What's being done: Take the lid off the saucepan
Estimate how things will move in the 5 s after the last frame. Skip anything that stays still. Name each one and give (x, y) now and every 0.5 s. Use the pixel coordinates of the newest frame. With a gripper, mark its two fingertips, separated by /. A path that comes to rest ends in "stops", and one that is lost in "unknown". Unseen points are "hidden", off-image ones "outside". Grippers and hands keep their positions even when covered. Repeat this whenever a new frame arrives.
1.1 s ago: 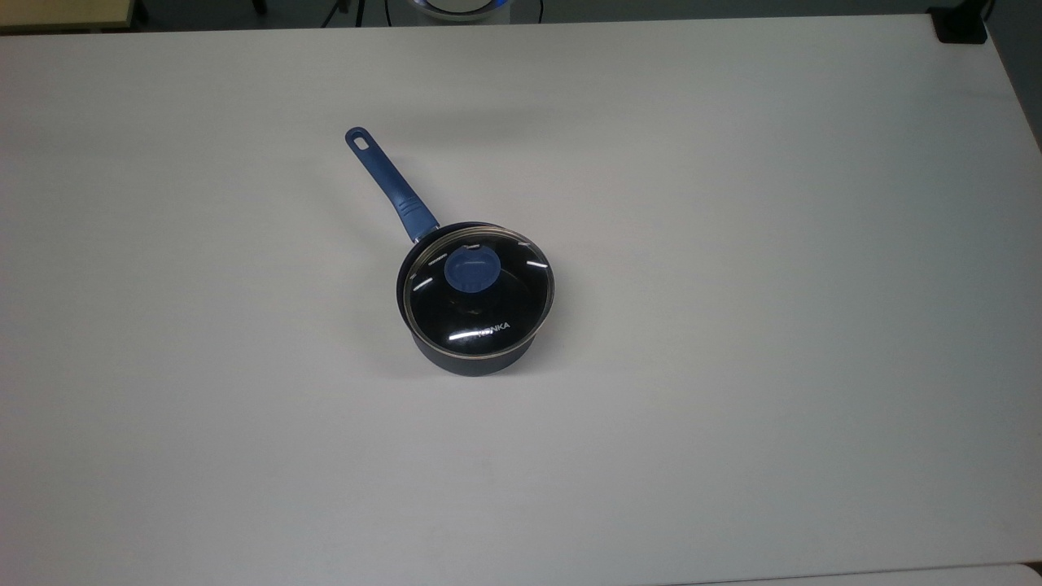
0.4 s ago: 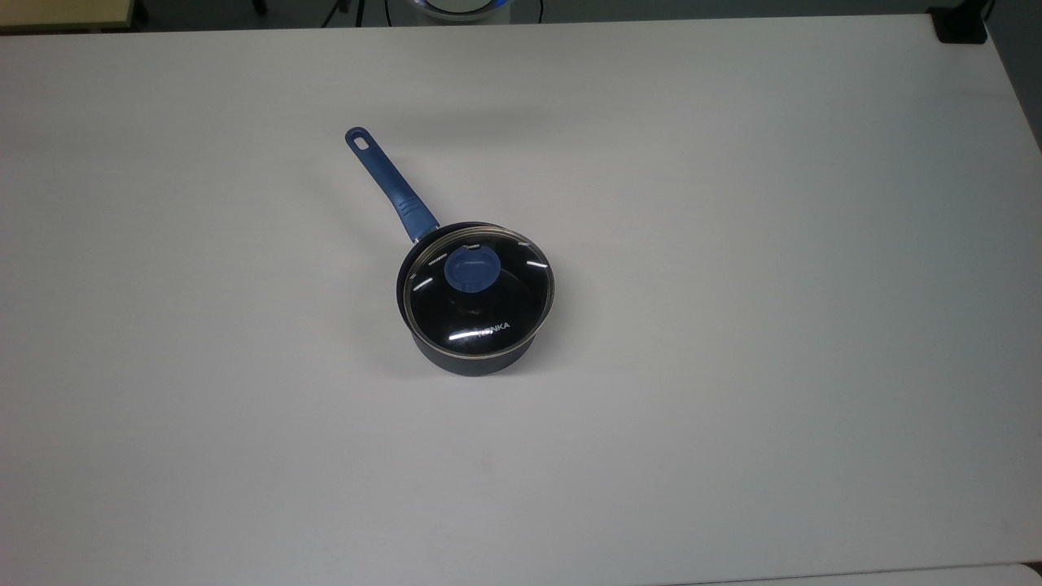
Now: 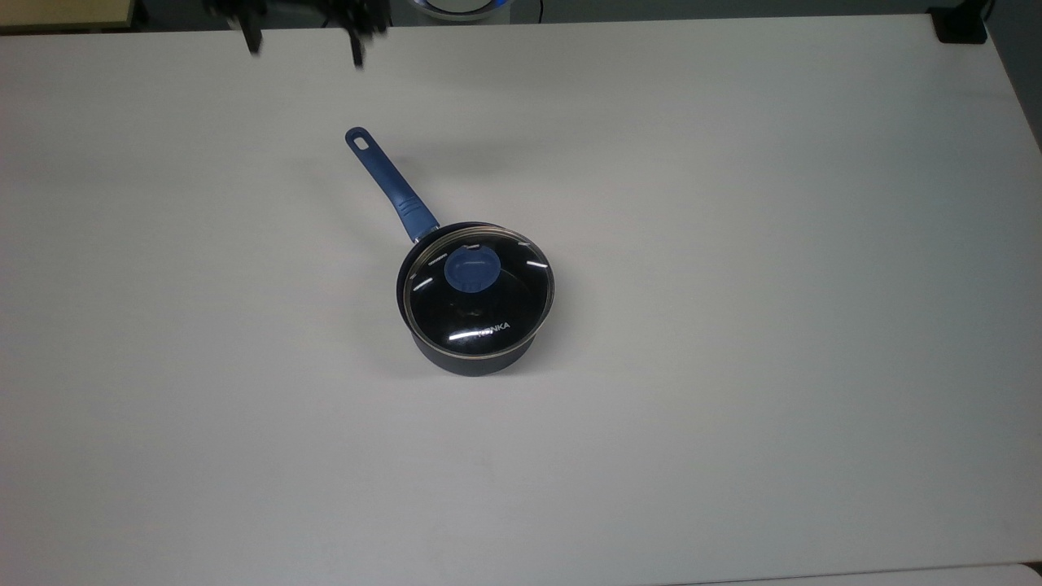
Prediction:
glass lid with blue knob: (479, 290) (479, 290) (477, 290) (477, 290) (482, 296) (422, 260) (250, 178) (277, 203) stops
gripper: (266, 60)/(359, 71) (393, 217)/(475, 234) (433, 269)/(508, 290) (447, 272)/(520, 295) (460, 288)/(507, 304) (408, 254)/(457, 269) (225, 177)/(271, 184) (256, 201)/(300, 206) (193, 149)/(269, 167) (264, 13)/(349, 36) (321, 58)/(411, 68)

